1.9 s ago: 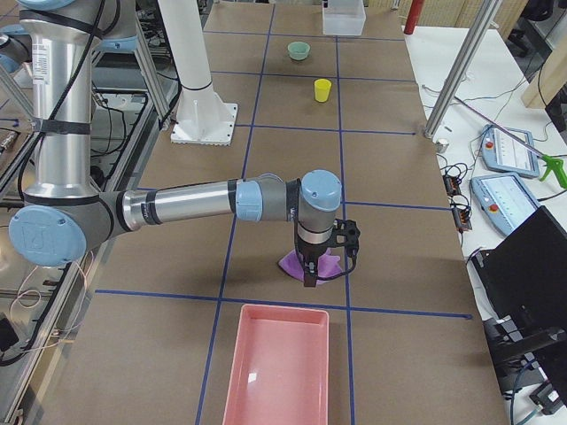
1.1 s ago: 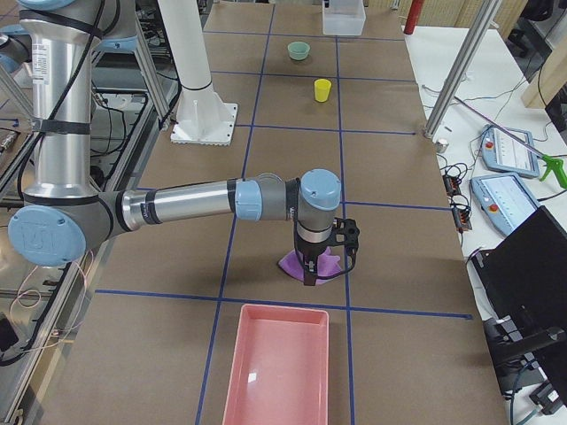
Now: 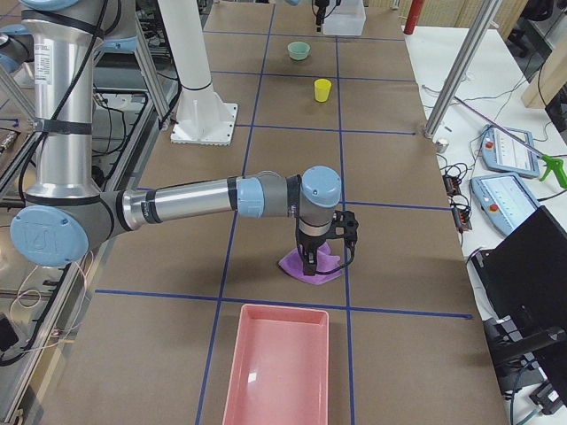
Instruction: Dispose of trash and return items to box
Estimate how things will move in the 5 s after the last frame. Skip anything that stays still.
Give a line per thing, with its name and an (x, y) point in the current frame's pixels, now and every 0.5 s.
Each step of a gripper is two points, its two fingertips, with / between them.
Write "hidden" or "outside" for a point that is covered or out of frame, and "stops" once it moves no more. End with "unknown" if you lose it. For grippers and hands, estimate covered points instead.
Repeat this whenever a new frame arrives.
green bowl: (299, 50) (299, 50) (299, 50) (301, 48) (307, 41) (315, 33) (335, 13) (345, 2) (338, 6) (334, 11) (333, 14)
robot's left gripper: (321, 27)/(318, 35) (317, 37)/(312, 43) (312, 41)/(307, 48) (309, 46)/(305, 51) (303, 51)/(303, 51) (315, 34)/(315, 34) (333, 13)/(333, 13) (342, 3)/(342, 3) (335, 7)/(335, 7) (333, 8)/(333, 9) (343, 0)/(345, 5)

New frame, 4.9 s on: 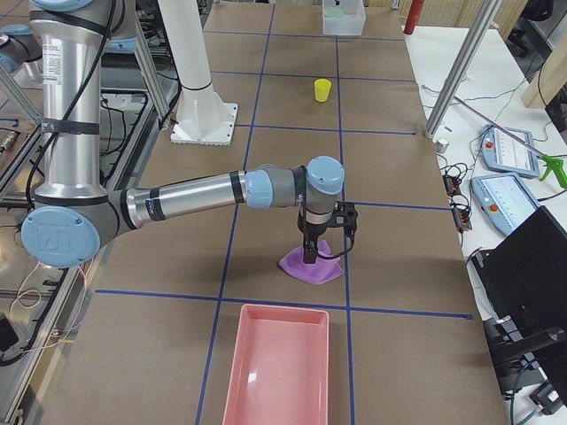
yellow cup: (322, 89) (322, 89) (322, 89) (322, 89) (322, 89) (322, 89) (322, 89) (322, 89) (322, 89) (329, 82) (338, 66)
robot's left gripper: (338, 4)/(339, 8) outside/(354, 2) (350, 19)/(352, 23) (337, 38)/(339, 42) (324, 53)/(327, 57) (313, 72)/(315, 78) (316, 77)/(319, 83) (318, 78)/(321, 84) (320, 82)/(323, 87) (323, 84)/(324, 84) (335, 63)/(335, 63)
robot's right gripper: (306, 233)/(307, 261) (306, 238)/(306, 266) (310, 248)/(309, 275) (320, 242)/(318, 266) (320, 246)/(318, 266) (324, 246)/(324, 247) (332, 236)/(332, 236) (334, 233)/(334, 233) (330, 221)/(330, 235) (328, 219)/(329, 245) (323, 233)/(325, 258)

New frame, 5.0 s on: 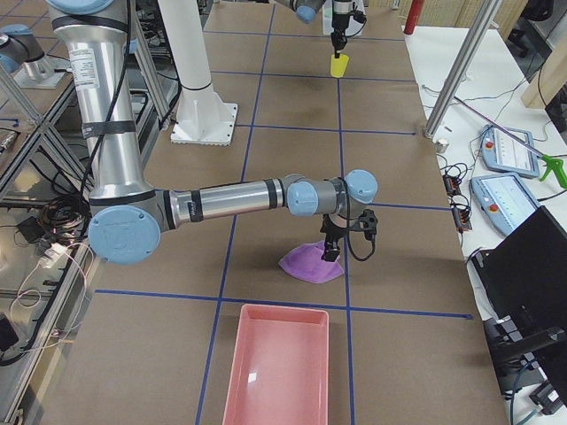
yellow cup: (338, 66) (346, 43) (353, 21) (359, 2) (354, 1) (351, 4) (350, 9) (348, 18) stops
purple cloth: (312, 263) (312, 261) (312, 260) (314, 257) (326, 249) (319, 265) (302, 292) (282, 320) (269, 346) (264, 366) (266, 369)
robot's left gripper: (335, 63)/(335, 63) (348, 35)/(348, 35) (356, 10)/(357, 10) outside outside (350, 0)/(350, 0) (349, 9)/(349, 9) (347, 15)/(347, 15) (351, 16)/(351, 18) outside/(363, 5) outside
robot's right gripper: (323, 233)/(325, 258) (318, 241)/(319, 266) (316, 249)/(316, 259) (321, 246)/(321, 247) (331, 234)/(331, 235) (330, 248)/(330, 249) (305, 281)/(305, 283) (284, 311)/(284, 313) (273, 340)/(273, 342) (268, 357)/(268, 360) (276, 339)/(276, 374)

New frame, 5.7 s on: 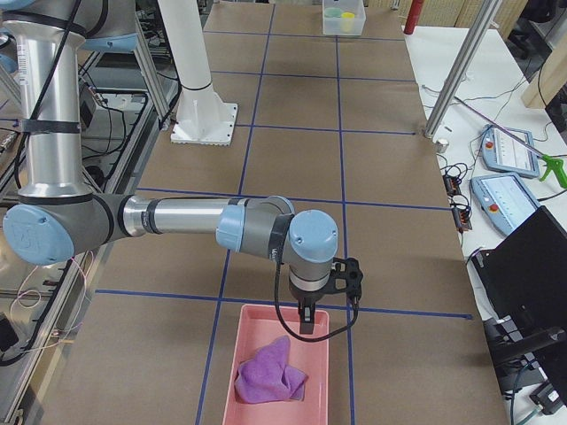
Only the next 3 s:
robot's left gripper: outside/(331, 5) outside/(313, 7) outside/(306, 6) outside/(305, 7) outside/(306, 7) stops
robot's right gripper: (307, 286)/(307, 322) (311, 272)/(312, 306) (307, 273)/(308, 308) (306, 277)/(308, 311) (307, 277)/(309, 311) (309, 268)/(313, 300) (309, 259)/(314, 289)

